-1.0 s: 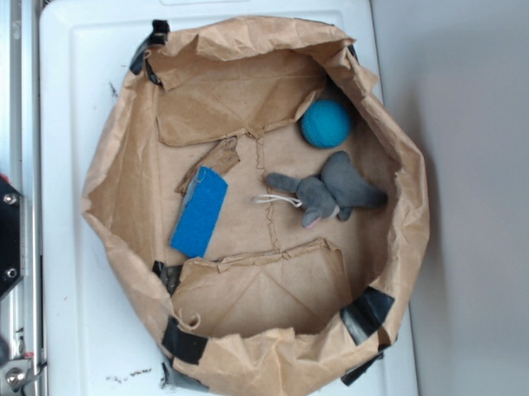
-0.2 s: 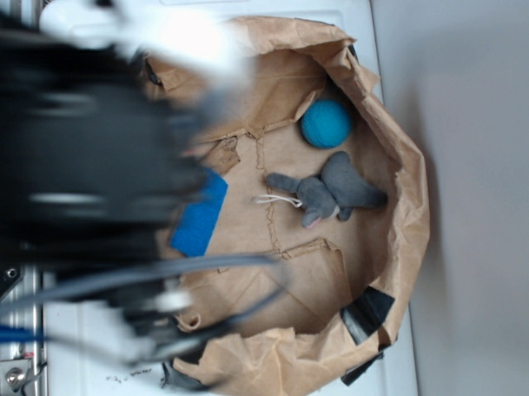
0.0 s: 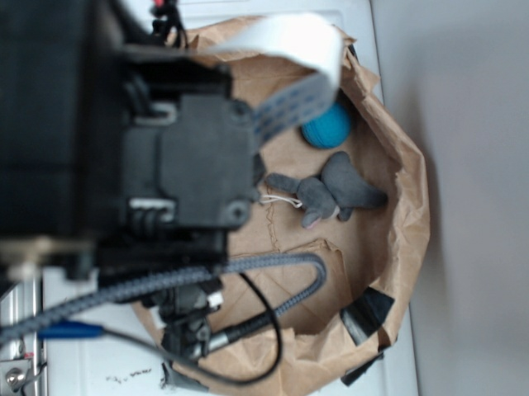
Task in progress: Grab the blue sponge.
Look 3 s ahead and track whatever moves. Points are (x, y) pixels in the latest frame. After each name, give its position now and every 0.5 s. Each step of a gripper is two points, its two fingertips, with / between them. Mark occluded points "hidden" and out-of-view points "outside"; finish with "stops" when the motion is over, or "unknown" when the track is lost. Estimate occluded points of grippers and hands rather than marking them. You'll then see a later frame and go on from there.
blue sponge: hidden hidden hidden hidden (219, 217) (214, 220) (209, 223)
black robot gripper: (178, 128)/(178, 239) (185, 138)/(188, 246) (190, 153)/(203, 247) (191, 170)/(223, 239) (192, 188)/(244, 231) (192, 198)/(237, 235) (192, 207)/(229, 239)

